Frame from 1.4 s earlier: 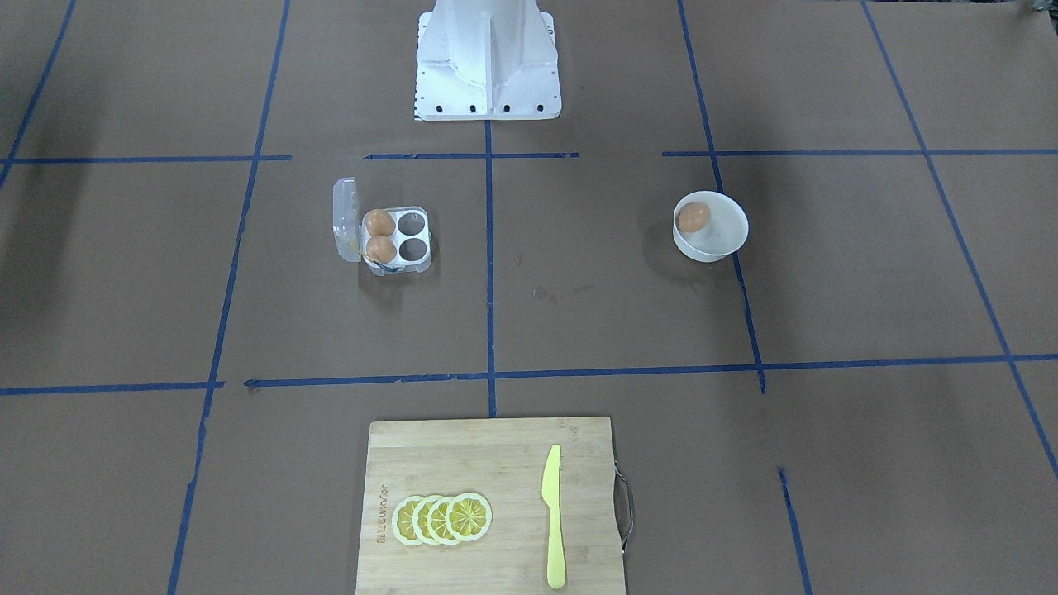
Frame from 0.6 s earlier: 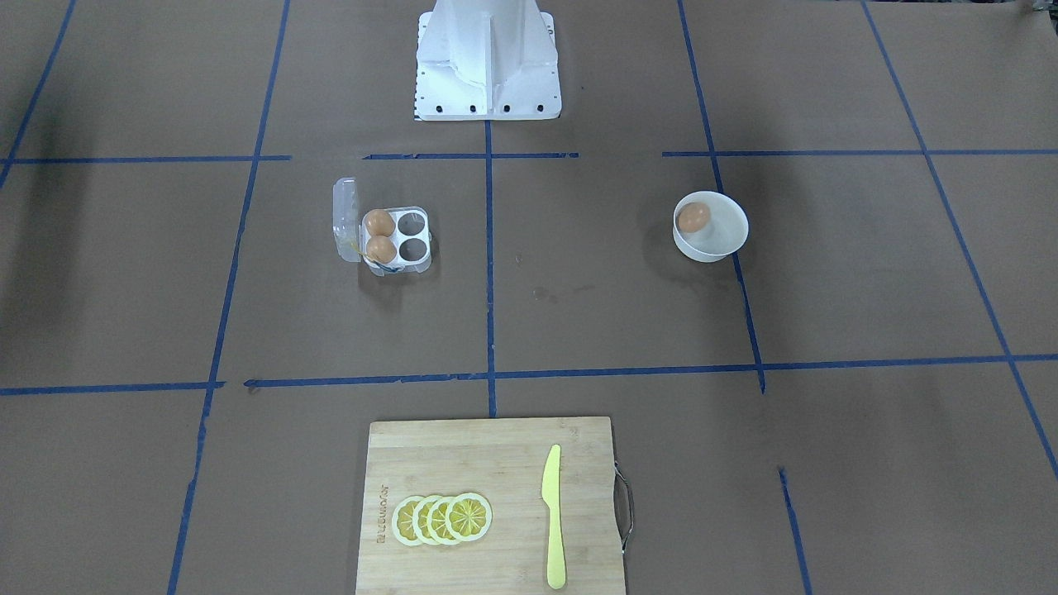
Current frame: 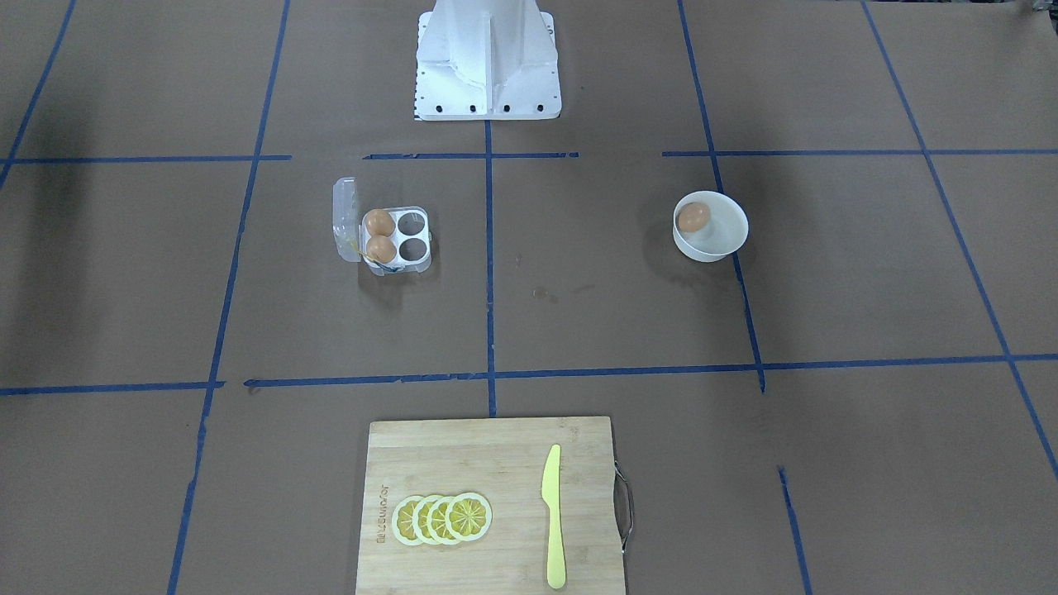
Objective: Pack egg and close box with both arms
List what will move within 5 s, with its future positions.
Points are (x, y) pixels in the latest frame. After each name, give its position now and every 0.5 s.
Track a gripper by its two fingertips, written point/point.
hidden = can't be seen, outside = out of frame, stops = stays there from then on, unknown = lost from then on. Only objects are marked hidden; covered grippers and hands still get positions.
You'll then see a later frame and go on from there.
robot's left gripper: outside outside (1042, 267)/(972, 235) (869, 250)/(811, 232) (785, 241)/(736, 226) (751, 233)/(707, 218) (738, 229)/(698, 215) (730, 228)/(691, 214) (728, 229)/(689, 215) (720, 225)/(682, 211) (719, 227)/(683, 214)

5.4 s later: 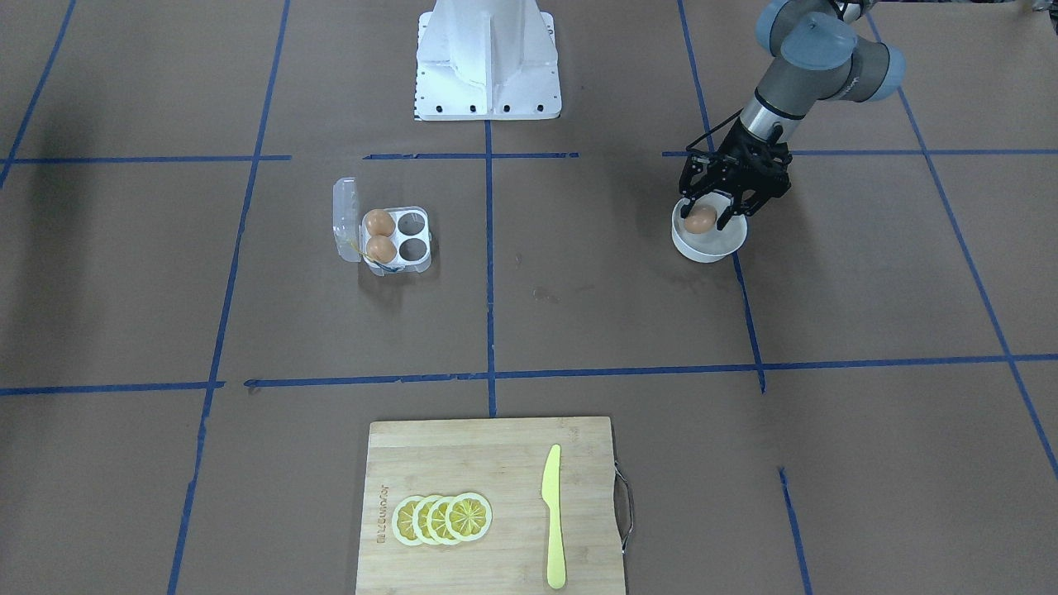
brown egg: (701, 218) (702, 220) (702, 222) (642, 226) (581, 230) (521, 231) (461, 221) (435, 216) (420, 213) (408, 211) (403, 209)
robot's left gripper: (717, 228)/(684, 216) (713, 228)/(683, 218) (718, 232)/(688, 221) (723, 244)/(691, 229) (653, 264)/(619, 246) (540, 242)/(506, 220) (476, 228)/(442, 206) (443, 225)/(412, 202) (427, 224)/(398, 201) (421, 226)/(393, 204) (416, 222)/(388, 200)

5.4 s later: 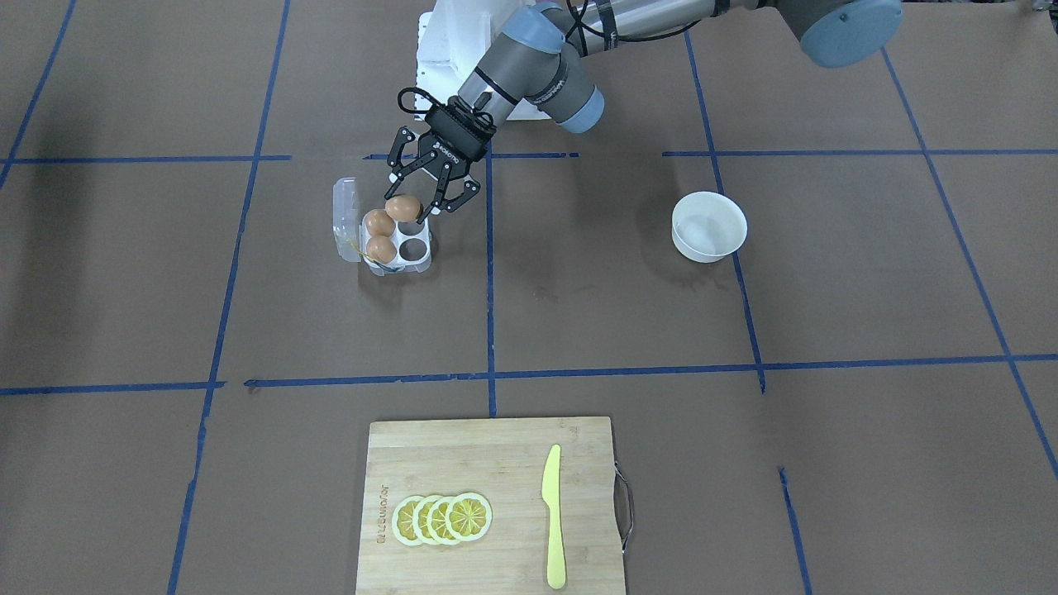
robot's left gripper: (416, 221)/(388, 199) (413, 219)/(385, 197) (408, 216)/(380, 194) (407, 215)/(379, 193) (407, 216)/(379, 193) (408, 217)/(379, 193) (410, 218)/(378, 192) (415, 226)/(377, 196) (428, 239)/(390, 210) (426, 230)/(393, 203) (420, 219)/(387, 191)

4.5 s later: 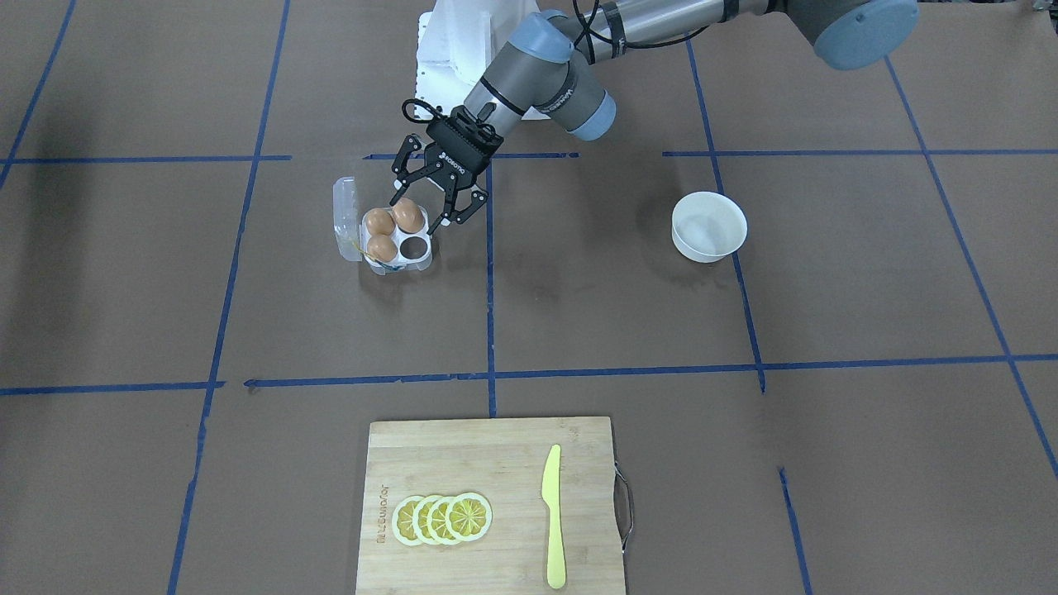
brown egg: (407, 215) (407, 215) (407, 215) (407, 215) (407, 215) (408, 216) (409, 219) (411, 221) (412, 222) (414, 232) (415, 251)
robot's left gripper: (425, 228)/(392, 201) (420, 219)/(387, 191) (420, 221)/(386, 192) (430, 229)/(389, 196) (436, 232)/(394, 197) (435, 233)/(394, 198) (438, 238)/(397, 205) (437, 236)/(395, 203) (440, 239)/(399, 206) (443, 247)/(402, 214) (450, 256)/(408, 224)

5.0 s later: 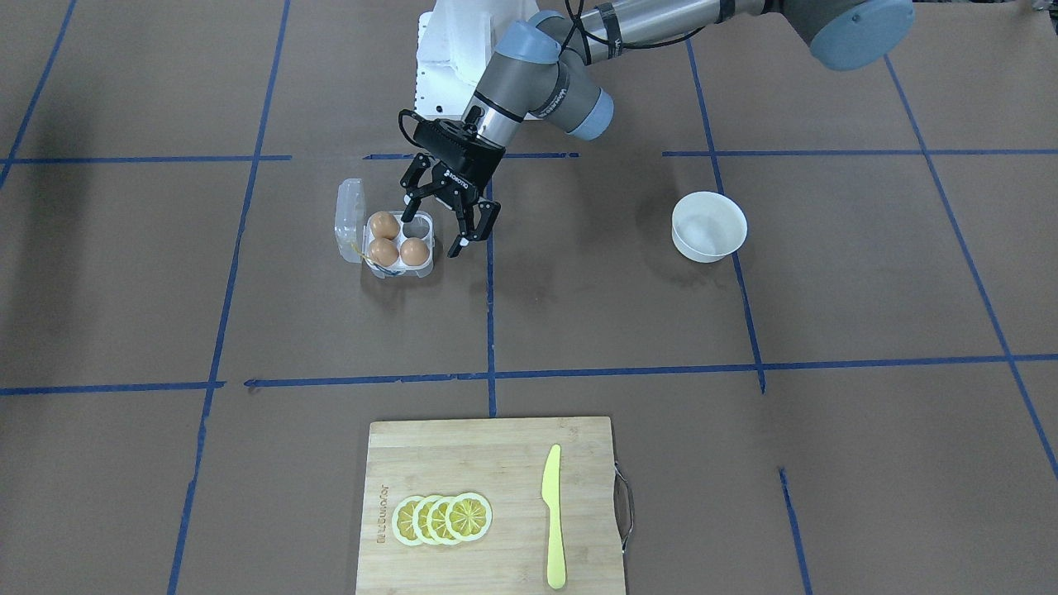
robot's left gripper: (450, 256)/(408, 224) (445, 253)/(402, 216) (507, 269)/(457, 229) (717, 307)/(649, 273) (1054, 322)/(966, 297) outside outside stops
robot's right gripper: outside outside outside outside outside (58, 213)/outside (174, 223)/(112, 228) (260, 222)/(205, 224) (347, 204)/(296, 207) (416, 198)/(362, 202) (358, 223)/(292, 228)

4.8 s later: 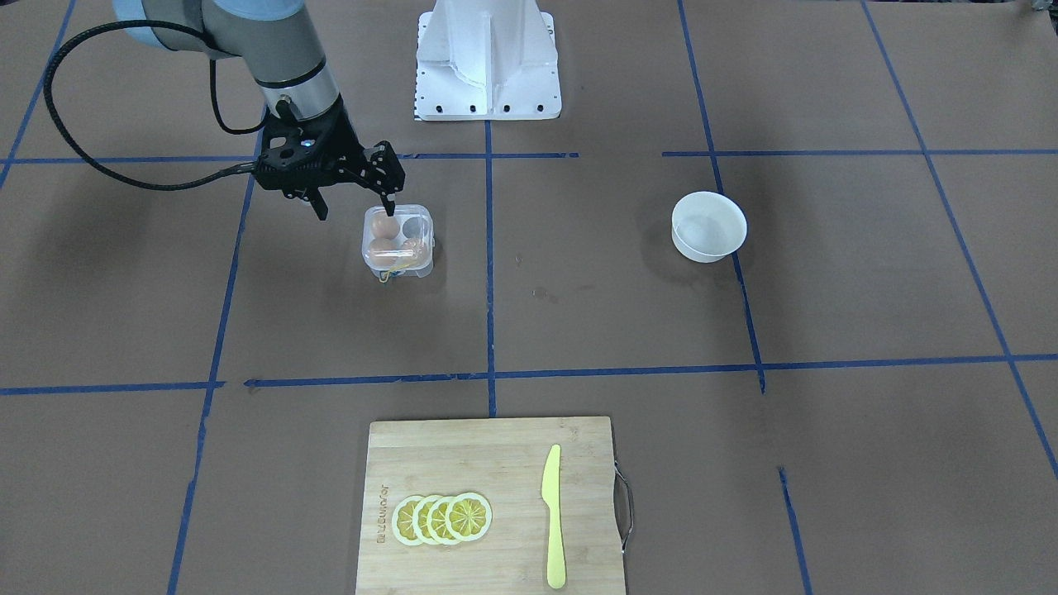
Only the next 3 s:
robot's right gripper: (390, 212)/(328, 216) (245, 241)/(172, 251) outside outside outside stops

